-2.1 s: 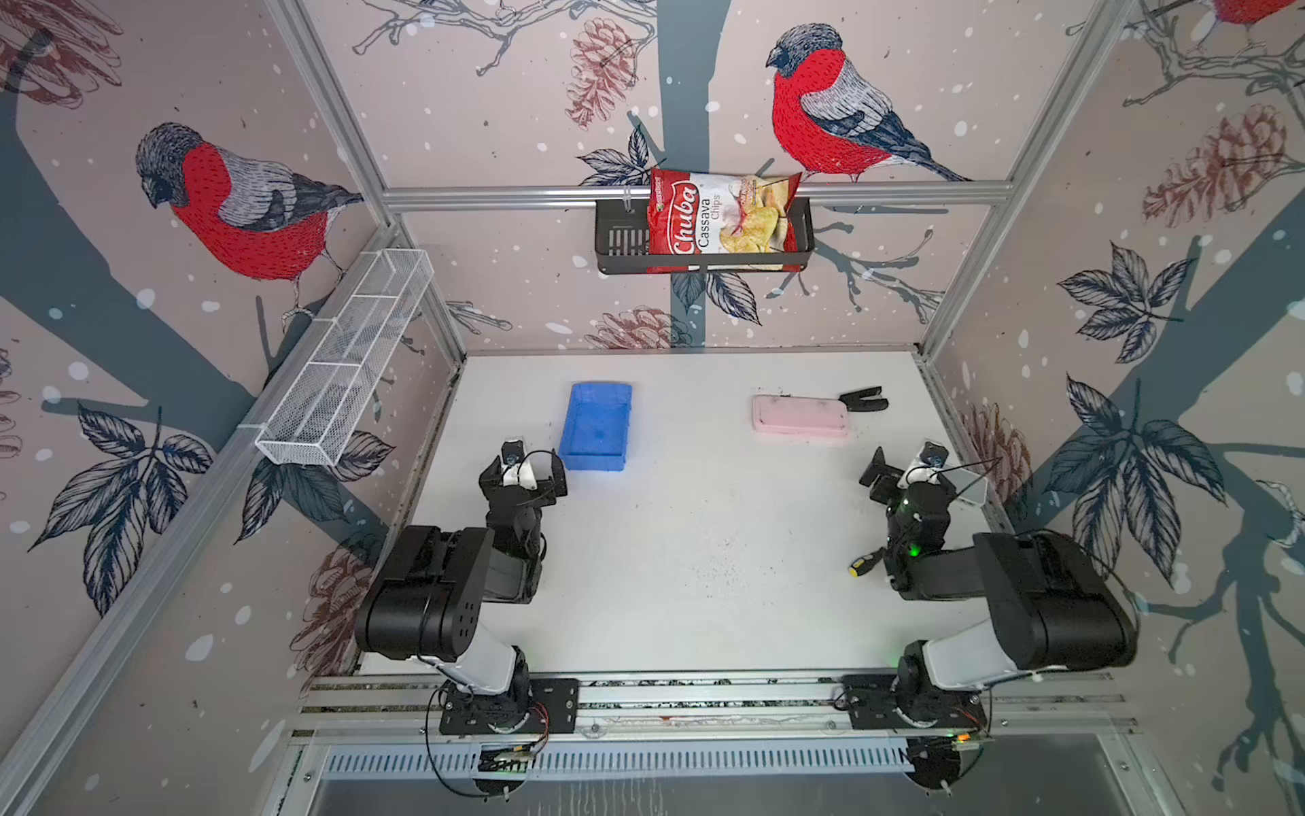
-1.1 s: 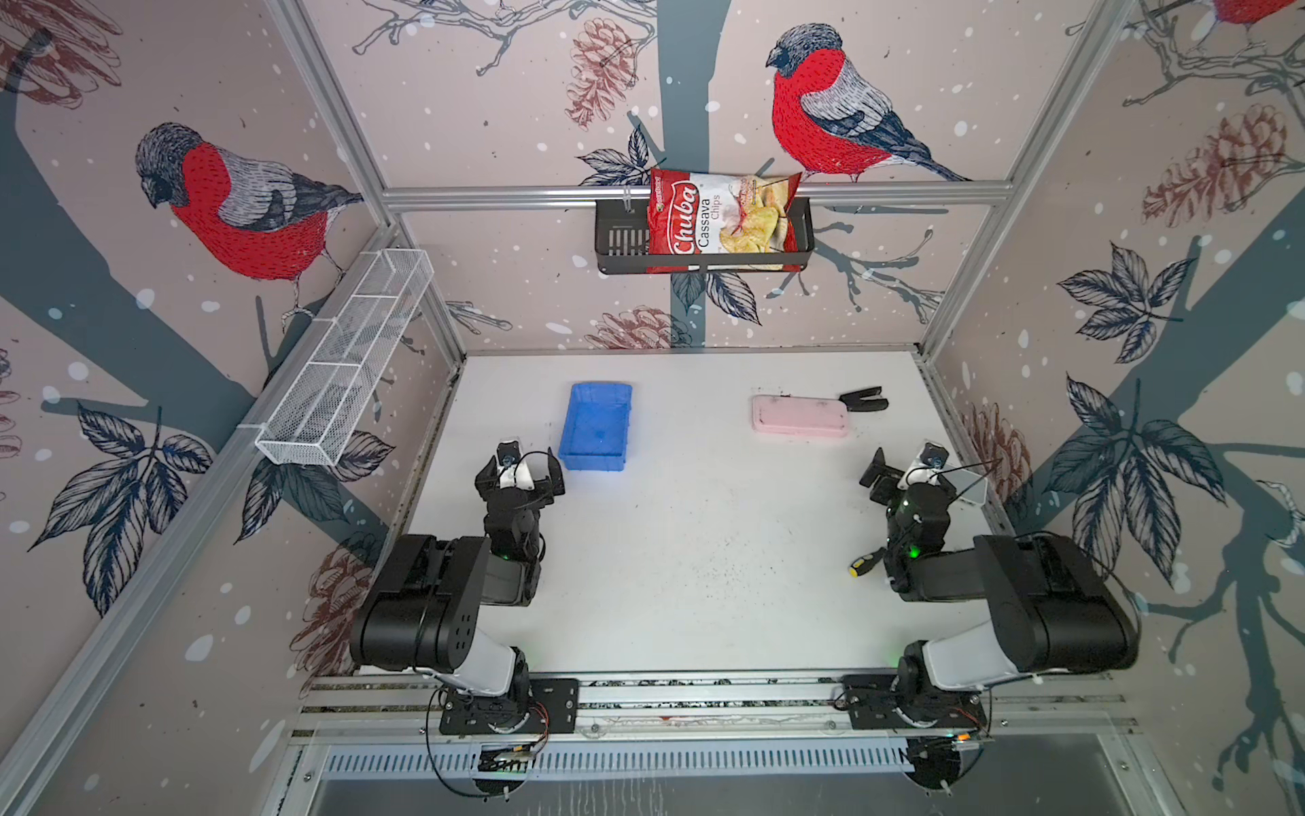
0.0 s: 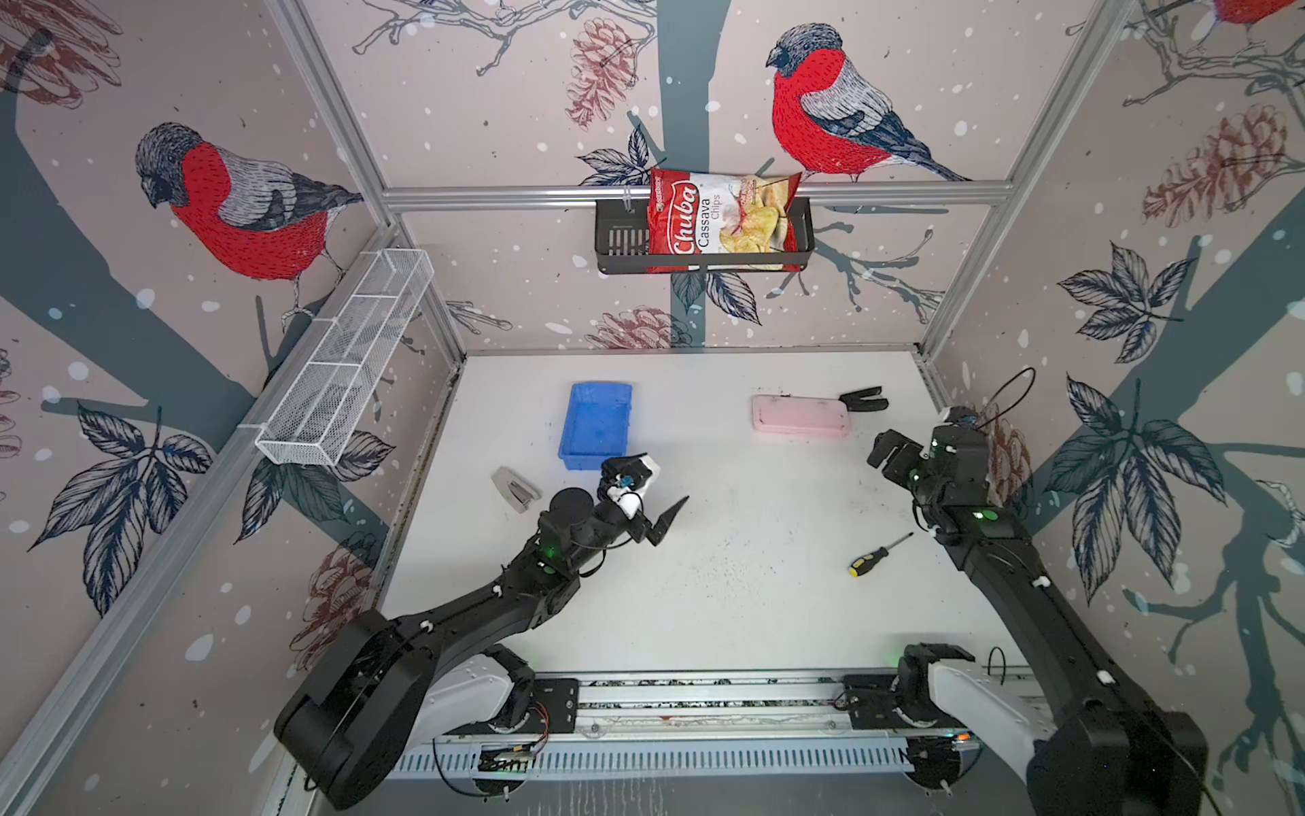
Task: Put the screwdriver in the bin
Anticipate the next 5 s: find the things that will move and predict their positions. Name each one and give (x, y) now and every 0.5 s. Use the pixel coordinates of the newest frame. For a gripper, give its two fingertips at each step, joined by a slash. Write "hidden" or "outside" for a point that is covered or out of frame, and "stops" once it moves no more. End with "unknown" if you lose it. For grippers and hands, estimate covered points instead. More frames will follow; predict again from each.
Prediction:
black and yellow screwdriver: (877, 555) (877, 555) (877, 555) (877, 555) (874, 553) (858, 526) (814, 469) (783, 429) stops
left gripper: (646, 455)/(689, 496) (701, 477)/(732, 534) (722, 494)/(744, 553) (720, 502)/(740, 561) (720, 499)/(742, 558) (719, 478)/(747, 532) (720, 440)/(754, 482) (752, 439)/(775, 460) (771, 439)/(781, 452) stops
right gripper: (873, 443)/(916, 435) (877, 506)/(909, 539) (877, 537)/(901, 563) (879, 541)/(897, 559) (881, 540)/(889, 548) (863, 510)/(870, 519) (817, 450)/(821, 460) (785, 407)/(787, 417) (782, 402)/(784, 412) stops

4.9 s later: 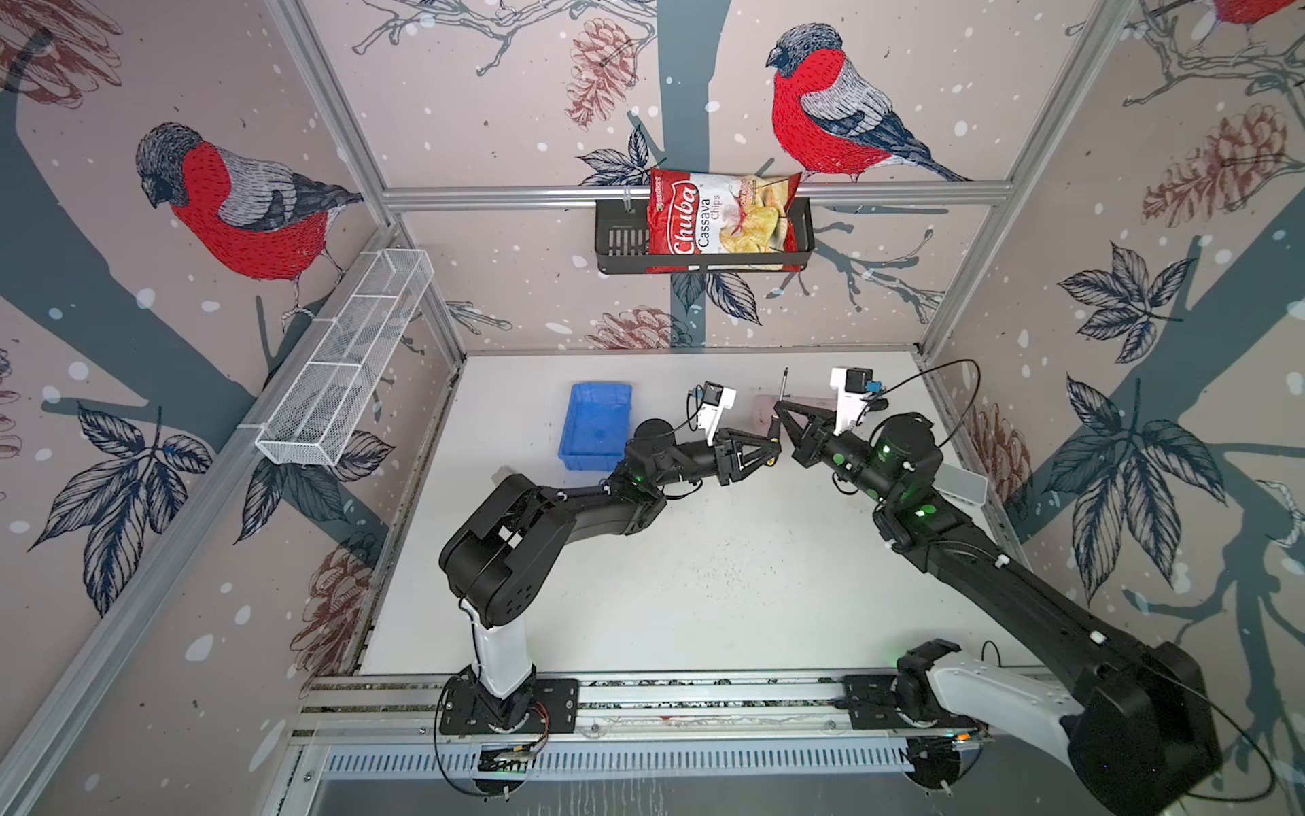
black and yellow screwdriver: (777, 424) (775, 426) (746, 416) (672, 405) (614, 402) (599, 416) (593, 429) stops
left gripper: (773, 441)/(779, 449) (771, 443)/(777, 451) (746, 430)/(752, 439) (676, 415)/(680, 423) (615, 414)/(621, 420) (592, 428)/(602, 432) (582, 437)/(596, 441) (577, 437)/(600, 445) (569, 430)/(603, 434) (554, 428)/(596, 429) (518, 452)/(575, 455)
right gripper: (775, 402)/(777, 410) (775, 402)/(775, 412) (787, 396)/(752, 408) (735, 407)/(699, 437) (695, 411)/(658, 447) (692, 415)/(655, 451) (693, 419)/(657, 454) (695, 422)/(659, 459) (723, 417)/(691, 447) (792, 411)/(810, 416) (850, 430)/(902, 431)

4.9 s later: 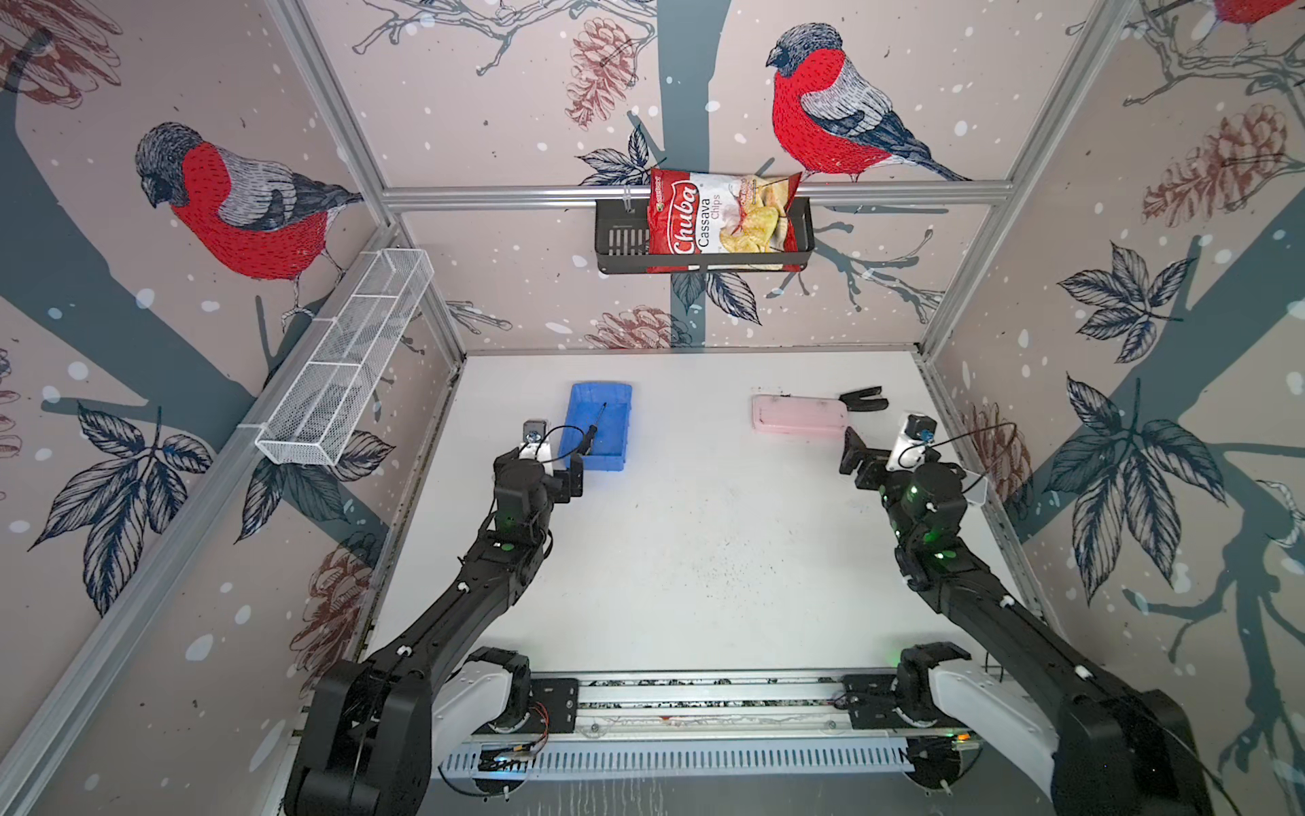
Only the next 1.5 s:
left gripper: (522, 449)/(579, 453) (491, 474)/(552, 470) (497, 459)/(557, 457) (497, 459)/(557, 457)
right gripper: (846, 426)/(897, 426) (875, 455)/(930, 457) (865, 453)/(918, 455) (865, 445)/(918, 447)

